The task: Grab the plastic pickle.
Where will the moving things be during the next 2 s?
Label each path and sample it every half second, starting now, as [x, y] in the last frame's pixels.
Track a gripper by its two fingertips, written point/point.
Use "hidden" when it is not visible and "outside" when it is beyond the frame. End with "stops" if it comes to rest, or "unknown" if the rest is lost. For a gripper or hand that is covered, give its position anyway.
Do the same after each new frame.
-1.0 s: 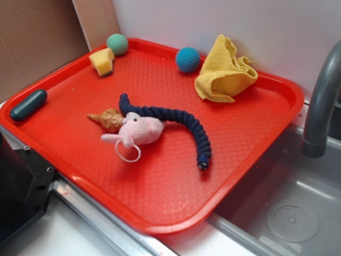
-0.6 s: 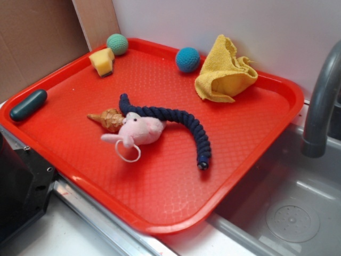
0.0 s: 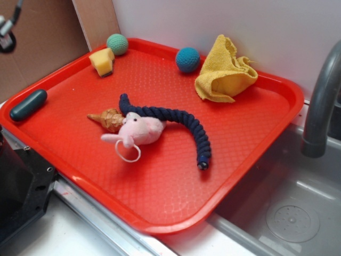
dark green plastic pickle: [28, 105] [29, 105] [31, 106] [30, 111] [35, 113]
robot's right gripper: outside/[11, 36] [5, 81]/[32, 85] [35, 93]/[58, 102] [28, 98]/[50, 107] [41, 102]/[56, 107]

